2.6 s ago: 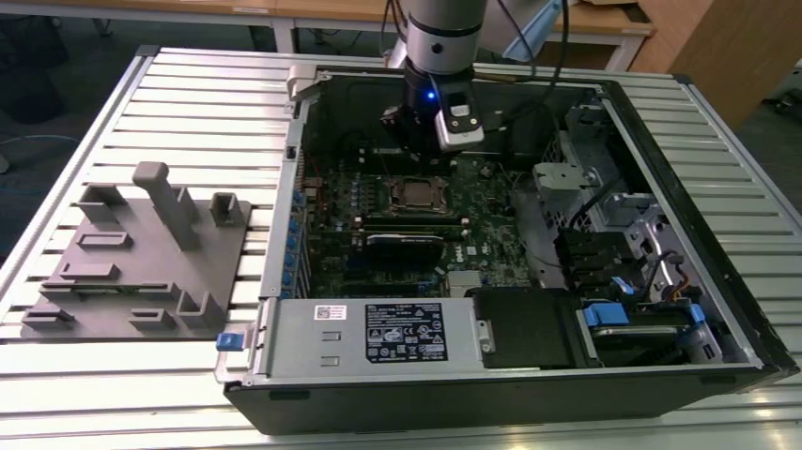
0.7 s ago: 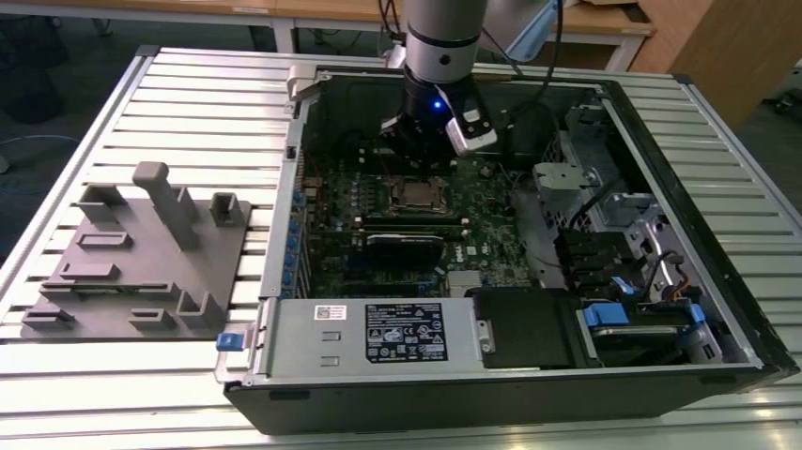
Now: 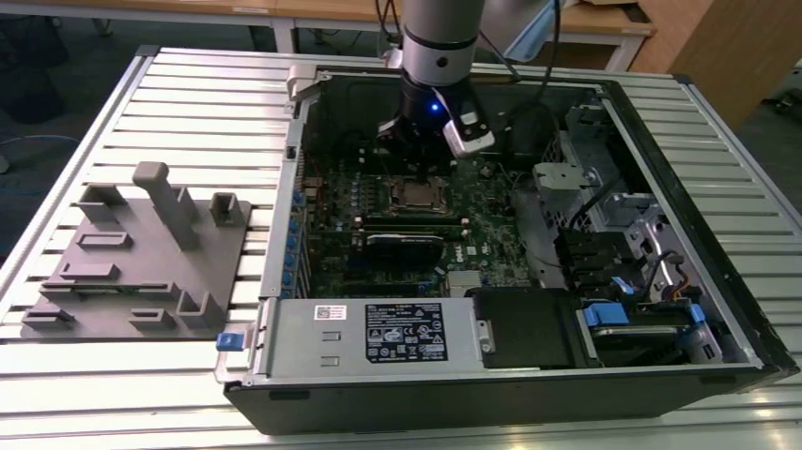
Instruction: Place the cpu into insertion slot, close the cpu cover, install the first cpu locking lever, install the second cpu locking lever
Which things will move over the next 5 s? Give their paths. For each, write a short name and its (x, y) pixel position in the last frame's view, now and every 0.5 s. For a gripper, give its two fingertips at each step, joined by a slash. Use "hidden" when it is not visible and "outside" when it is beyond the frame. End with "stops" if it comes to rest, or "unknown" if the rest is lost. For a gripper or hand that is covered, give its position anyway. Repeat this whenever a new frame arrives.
gripper: (421, 186)/(421, 186) (418, 188)/(418, 188) (412, 190)/(412, 190) (405, 192)/(405, 192) (404, 192)/(404, 192) (402, 194)/(401, 194) stops

